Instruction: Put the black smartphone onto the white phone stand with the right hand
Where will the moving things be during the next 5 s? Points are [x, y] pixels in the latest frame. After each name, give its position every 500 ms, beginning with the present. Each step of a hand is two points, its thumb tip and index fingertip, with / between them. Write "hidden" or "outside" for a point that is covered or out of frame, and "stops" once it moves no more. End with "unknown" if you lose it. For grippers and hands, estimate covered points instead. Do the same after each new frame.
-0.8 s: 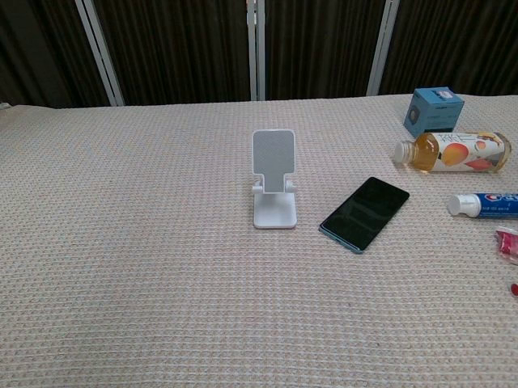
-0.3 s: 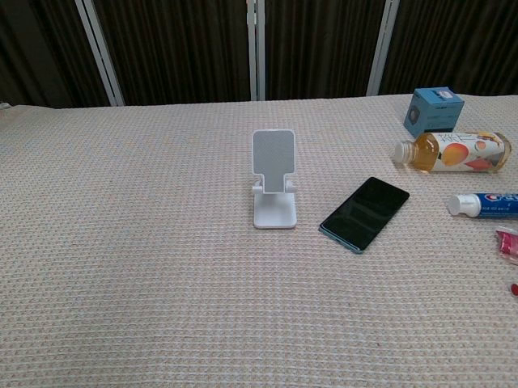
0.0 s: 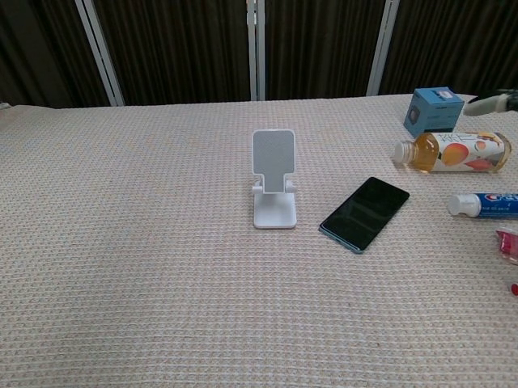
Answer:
black smartphone: [365, 214] [365, 214] [365, 214] [373, 213] [383, 193] [384, 126] [327, 87] [299, 111] [285, 122] [279, 129] [272, 132]
right robot hand: [516, 162]/[465, 111] [433, 228]/[357, 170] [407, 243]/[331, 195] [405, 236]/[340, 197] [408, 212]/[350, 182] [409, 141]/[344, 122] [350, 96]/[285, 95] [321, 133]/[261, 136] [308, 144]/[246, 148] [301, 151]/[240, 156] [299, 154]/[229, 158]

